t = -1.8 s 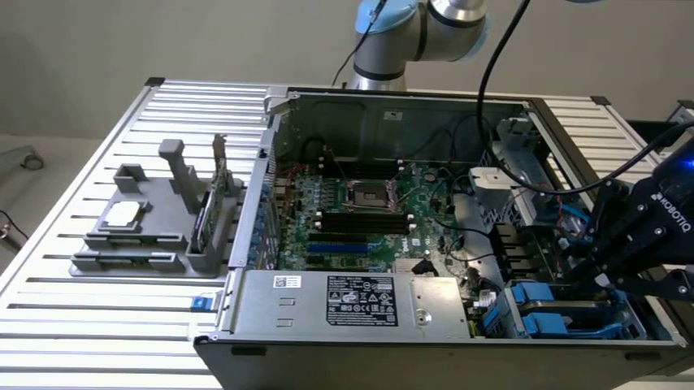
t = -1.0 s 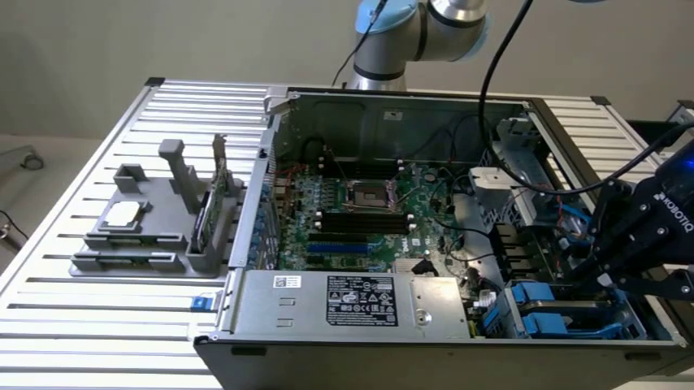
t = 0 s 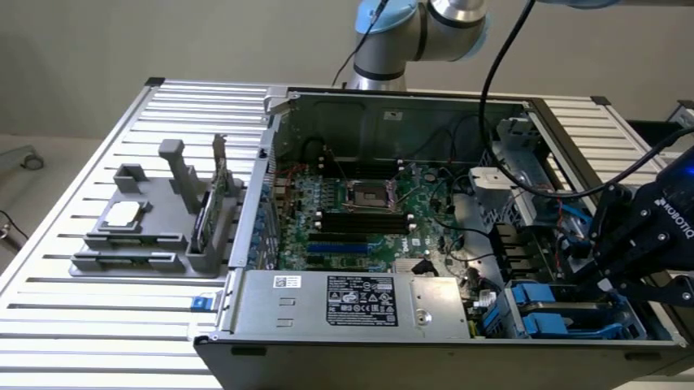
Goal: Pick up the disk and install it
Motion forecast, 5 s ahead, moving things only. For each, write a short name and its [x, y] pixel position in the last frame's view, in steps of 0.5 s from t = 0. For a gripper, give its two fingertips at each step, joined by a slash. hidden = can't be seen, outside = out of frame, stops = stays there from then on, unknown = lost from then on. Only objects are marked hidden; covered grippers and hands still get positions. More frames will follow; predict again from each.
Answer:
gripper: [579, 294]/[576, 288] [579, 295]/[576, 289] [578, 295]/[576, 289] [579, 296]/[575, 288] [588, 297]/[578, 277] [595, 292]/[583, 267] [580, 291]/[568, 265] [560, 290]/[550, 264] stops

